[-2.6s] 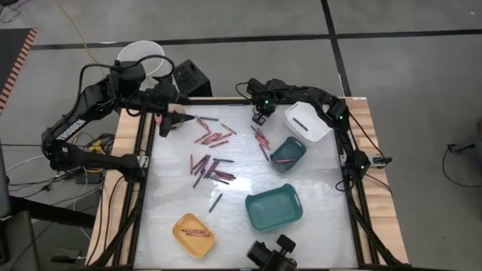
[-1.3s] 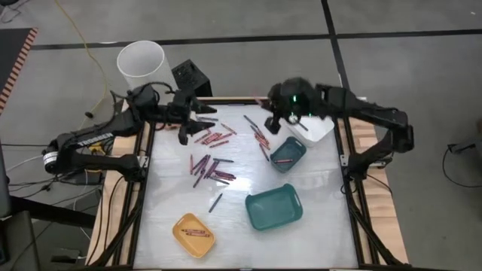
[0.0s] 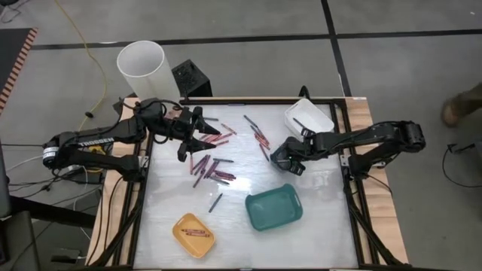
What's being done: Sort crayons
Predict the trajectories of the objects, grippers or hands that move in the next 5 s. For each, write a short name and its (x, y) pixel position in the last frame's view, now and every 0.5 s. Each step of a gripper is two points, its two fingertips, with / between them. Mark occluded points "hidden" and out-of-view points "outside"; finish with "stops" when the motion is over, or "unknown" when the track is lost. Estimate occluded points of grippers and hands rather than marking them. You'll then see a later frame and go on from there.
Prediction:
pink crayon: (263, 136) (263, 136) (263, 136) (263, 136) (263, 136) (263, 136) (262, 136) (259, 136) (255, 132) (234, 151) (213, 169)
pink crayon: (261, 140) (261, 140) (261, 140) (261, 140) (261, 140) (261, 140) (261, 140) (256, 148) stops
pink crayon: (263, 143) (263, 143) (263, 143) (263, 143) (263, 143) (263, 143) (262, 143) (256, 151) stops
robot's left gripper: (219, 133)/(216, 144) (216, 134)/(212, 144) (206, 129)/(203, 140) (204, 132)/(202, 142) (204, 132)/(203, 142) (204, 132)/(203, 143) (204, 133)/(203, 143) (204, 133)/(202, 143) (204, 134)/(202, 143) (199, 131)/(197, 140) (184, 119)/(182, 129)
robot's right gripper: (294, 151)/(294, 151) (294, 157)/(294, 156) (284, 157)/(284, 153) (266, 135)/(270, 129) (261, 136)/(266, 129) (261, 137)/(266, 130) (262, 138)/(267, 131) (264, 138)/(267, 134) (265, 136)/(266, 136) (243, 134)/(243, 134) (212, 167)/(212, 167)

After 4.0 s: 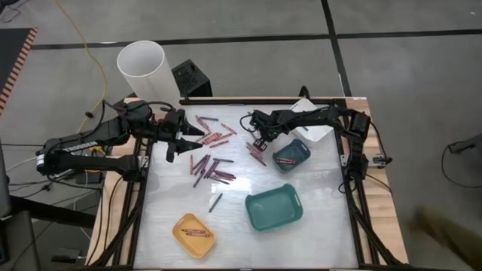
pink crayon: (255, 132) (234, 151) (213, 169) (197, 202) (185, 231) (187, 232) (192, 236) (193, 240) stops
robot's left gripper: (204, 134)/(202, 143) (199, 131)/(197, 140) (184, 119)/(182, 129) (182, 115)/(179, 124) (181, 114)/(179, 123) (181, 114)/(179, 123) (182, 115)/(179, 123) (183, 118)/(182, 126) (181, 118)/(184, 126) (179, 125)/(182, 134) (177, 124)/(179, 133)
robot's right gripper: (265, 136)/(266, 136) (243, 134)/(243, 134) (212, 167)/(212, 167) (197, 201)/(197, 201) (187, 231)/(187, 231) (190, 230)/(189, 228) (190, 230)/(189, 227) (195, 199)/(193, 196) (228, 138)/(229, 135) (246, 135)/(247, 132) (254, 142)/(255, 139)

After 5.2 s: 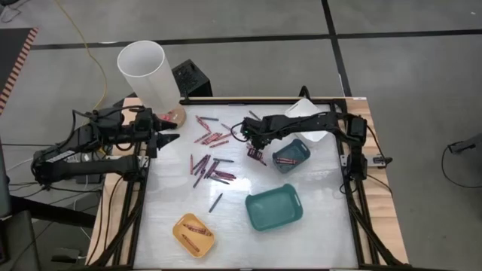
pink crayon: (254, 148) (254, 148) (254, 148) (253, 148) (252, 148) (252, 148) (231, 148) (211, 180) (199, 213) (189, 232) (188, 234)
robot's left gripper: (178, 125)/(180, 134) (183, 130)/(186, 138) (182, 129)/(185, 137) (182, 129)/(185, 137) (182, 129)/(185, 137) (182, 129)/(185, 137) (182, 129)/(185, 137) (183, 123)/(184, 131) (181, 117)/(181, 124) (178, 115)/(178, 123) (178, 115)/(177, 123)
robot's right gripper: (255, 144)/(256, 142) (250, 146)/(253, 139) (250, 146)/(254, 139) (252, 147)/(256, 141) (256, 148)/(258, 144) (257, 147)/(258, 147) (237, 145)/(237, 145) (211, 183)/(211, 183) (202, 214)/(202, 214) (190, 236)/(190, 235) (191, 234)/(191, 233)

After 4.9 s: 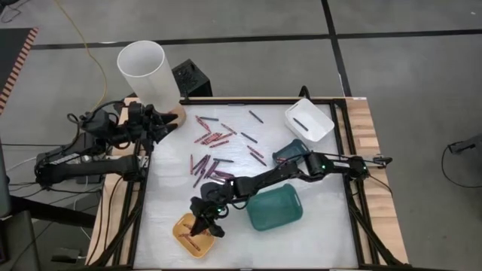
pink crayon: (188, 234) (189, 232) (192, 234) (196, 238) stops
pink crayon: (255, 152) (255, 152) hidden hidden hidden hidden (255, 152) (240, 163) (223, 176) (205, 189) (199, 204)
robot's left gripper: (178, 115)/(178, 123) (178, 115)/(178, 123) (178, 116)/(178, 123) (179, 118)/(179, 125) (180, 126)/(182, 133) (179, 131)/(182, 139) (179, 131)/(182, 138) (178, 130)/(182, 137) (178, 129)/(182, 136) (179, 129)/(182, 136) (179, 125)/(182, 132)
robot's right gripper: (191, 235)/(191, 235) (192, 233)/(192, 233) (192, 232)/(191, 227) (201, 196)/(200, 191) (238, 157)/(239, 153) (250, 148)/(251, 144) (252, 153)/(254, 149) (253, 152)/(253, 151) (239, 145)/(239, 145) (203, 183)/(203, 183) (193, 219)/(193, 219)

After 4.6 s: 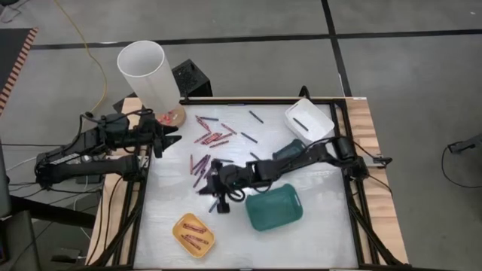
pink crayon: (202, 192) (199, 207) (196, 222) (194, 233) stops
robot's left gripper: (179, 129)/(182, 135) (179, 125)/(182, 132) (179, 124)/(182, 130) (179, 124)/(182, 130) (179, 124)/(182, 131) (179, 124)/(182, 132) (177, 120)/(182, 128) (174, 114)/(180, 122) (179, 123)/(182, 130) (179, 116)/(184, 123) (190, 115)/(195, 124)
robot's right gripper: (200, 192)/(200, 192) (193, 225)/(193, 224) (192, 233)/(191, 233) (192, 233)/(191, 231) (197, 209)/(195, 205) (243, 151)/(243, 147) (265, 136)/(265, 132) (261, 122)/(262, 119) (246, 126)/(248, 121) (252, 126)/(255, 122) (258, 117)/(261, 112)

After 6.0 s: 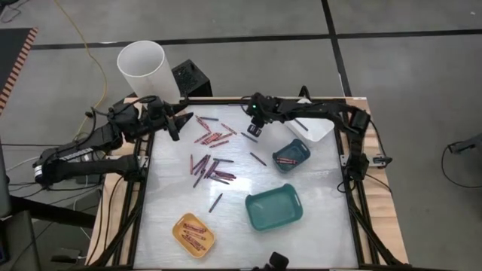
dark blue crayon: (256, 117) (256, 117) (255, 117) (254, 117) (251, 115) (254, 112) (271, 112) (287, 112) (297, 112) stops
robot's left gripper: (187, 105)/(192, 112) (188, 105)/(193, 113) (189, 106)/(193, 115) (189, 106)/(194, 115) (189, 106)/(193, 115) (190, 109)/(195, 117) (211, 116)/(217, 123) (234, 104)/(239, 112) (239, 107)/(241, 109) (232, 100)/(232, 100) (231, 104)/(231, 104)
robot's right gripper: (252, 121)/(255, 116) (254, 121)/(258, 114) (257, 121)/(261, 115) (260, 125)/(263, 120) (259, 124)/(259, 123) (264, 109)/(264, 109) (296, 105)/(297, 105) (303, 117)/(303, 117) stops

